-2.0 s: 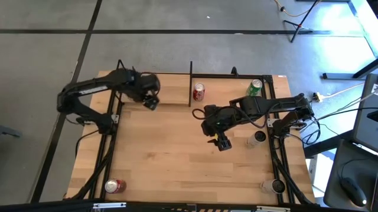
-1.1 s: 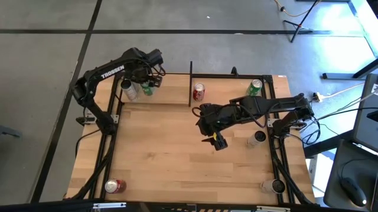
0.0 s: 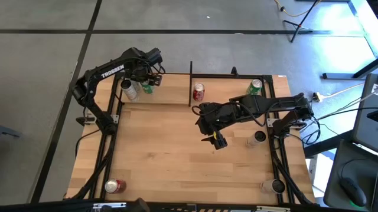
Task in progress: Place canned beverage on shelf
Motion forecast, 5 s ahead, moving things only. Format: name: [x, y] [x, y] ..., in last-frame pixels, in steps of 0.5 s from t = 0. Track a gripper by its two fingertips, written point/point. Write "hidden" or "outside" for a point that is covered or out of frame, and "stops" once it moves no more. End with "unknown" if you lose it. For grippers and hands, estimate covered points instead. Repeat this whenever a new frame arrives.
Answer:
robot's left gripper: [141, 82]/[150, 84] [142, 83]/[150, 86] [141, 83]/[151, 86] [142, 79]/[153, 82] [150, 77]/[160, 84] [154, 91]/[163, 98] [151, 88]/[160, 94] [155, 86]/[164, 92] [158, 97]/[165, 106] [153, 101]/[157, 112] [153, 104]/[156, 115]
robot's right gripper: [201, 139]/[196, 125] [201, 139]/[196, 125] [201, 139]/[197, 124] [200, 139]/[196, 124] [208, 135]/[204, 120] [207, 134]/[204, 119] [206, 133]/[203, 118] [206, 131]/[203, 116] [214, 116]/[214, 102] [231, 78]/[240, 69] [246, 66]/[258, 62]

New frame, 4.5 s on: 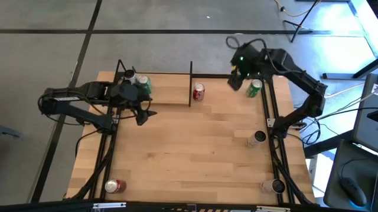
green soda can: [254, 88] [254, 88] [254, 88] [253, 89] [253, 90] [253, 90] [253, 90] [253, 90] [243, 100] [230, 114] [217, 127]
robot's left gripper: [153, 101]/[157, 112] [153, 104]/[156, 115] [153, 102]/[157, 113] [153, 102]/[157, 113] [154, 105]/[156, 116] [154, 105]/[156, 116] [154, 106]/[156, 117] [154, 106]/[156, 117] [153, 105]/[157, 114] [152, 102]/[158, 111] [155, 114]/[159, 125]
robot's right gripper: [231, 78]/[240, 69] [246, 66]/[258, 62] [250, 82]/[262, 77] [253, 83]/[264, 81] [252, 83]/[266, 79] [251, 84]/[262, 82] [250, 84]/[261, 81] [249, 87]/[259, 84] [248, 87]/[254, 83] [238, 102]/[243, 96] [217, 126]/[222, 120]

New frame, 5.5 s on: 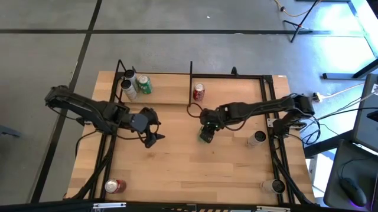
robot's left gripper: [161, 125]/[164, 136] [168, 128]/[171, 139] [179, 127]/[185, 135] [188, 139]/[196, 144] [184, 133]/[193, 137] [183, 130]/[192, 133] [196, 129]/[203, 136] [199, 128]/[207, 138] [199, 128]/[207, 137] [196, 122]/[204, 132] [197, 127]/[204, 136]
robot's right gripper: [203, 131]/[207, 125] [199, 132]/[204, 123] [213, 126]/[216, 114] [203, 122]/[206, 112] [204, 129]/[206, 119] [205, 141]/[206, 130] [219, 133]/[220, 121] [227, 130]/[229, 119] stops

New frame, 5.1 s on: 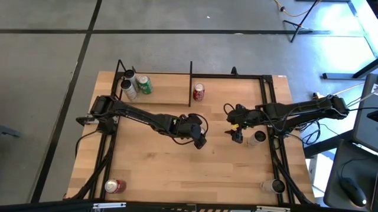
green soda can: hidden hidden [183, 128] [172, 119] [169, 130] [168, 139] [167, 145] stops
robot's left gripper: [197, 127]/[205, 136] [198, 130]/[205, 139] [193, 132]/[197, 140] [171, 112]/[174, 121] [172, 125]/[170, 134] [170, 137]/[167, 145] [171, 140]/[165, 150] [171, 139]/[164, 151] [165, 133]/[165, 146] [162, 134]/[168, 145] [163, 136]/[170, 148]
robot's right gripper: [225, 132]/[227, 121] [224, 132]/[226, 121] [223, 132]/[225, 121] [215, 129]/[217, 118] [202, 131]/[205, 120] [201, 132]/[205, 122] [201, 131]/[205, 122] [201, 132]/[205, 122] [201, 133]/[205, 123] [205, 134]/[208, 124] [206, 134]/[209, 124]

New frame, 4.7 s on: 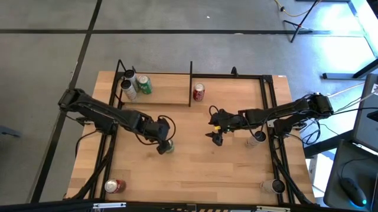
green soda can: [167, 145] [167, 145] [166, 142] [164, 135] hidden [145, 95] [144, 92] stops
robot's left gripper: [162, 136]/[169, 147] [164, 135]/[170, 147] [165, 138]/[167, 146] [158, 123]/[160, 132] [149, 99]/[151, 108] [144, 90]/[145, 98] [143, 88]/[144, 96] [142, 85]/[144, 95] [141, 83]/[144, 94] [139, 81]/[142, 91] [142, 73]/[147, 84]
robot's right gripper: [205, 134]/[208, 124] [206, 134]/[209, 124] [205, 132]/[209, 122] [205, 132]/[209, 122] [205, 128]/[210, 119] [205, 128]/[210, 119] [205, 127]/[210, 119] [205, 128]/[210, 119] [205, 128]/[210, 119] [205, 128]/[210, 120] [204, 125]/[210, 116]

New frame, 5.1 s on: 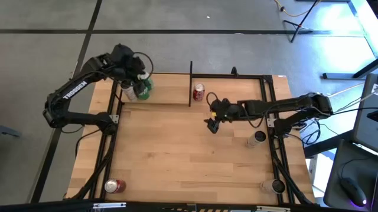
red soda can: [199, 92] [199, 92] [199, 92] [198, 92] [197, 91] [203, 95] [198, 97] [186, 98] [175, 95] [167, 85] [162, 83]
robot's left gripper: [146, 74]/[150, 84] [164, 89]/[167, 97] [169, 92]/[172, 101] [171, 90]/[173, 99] [172, 91]/[174, 100] [172, 95]/[174, 105] [170, 103]/[170, 115] [157, 99]/[158, 110] [146, 93]/[149, 104] [145, 90]/[149, 100] [145, 89]/[149, 99]
robot's right gripper: [204, 120]/[210, 111] [203, 94]/[209, 85] [198, 89]/[202, 80] [195, 92]/[200, 84] [196, 90]/[199, 84] [203, 90]/[206, 84] [204, 104]/[206, 98] [191, 100]/[193, 94] [170, 90]/[173, 83] [164, 78]/[168, 73] [161, 79]/[164, 74]

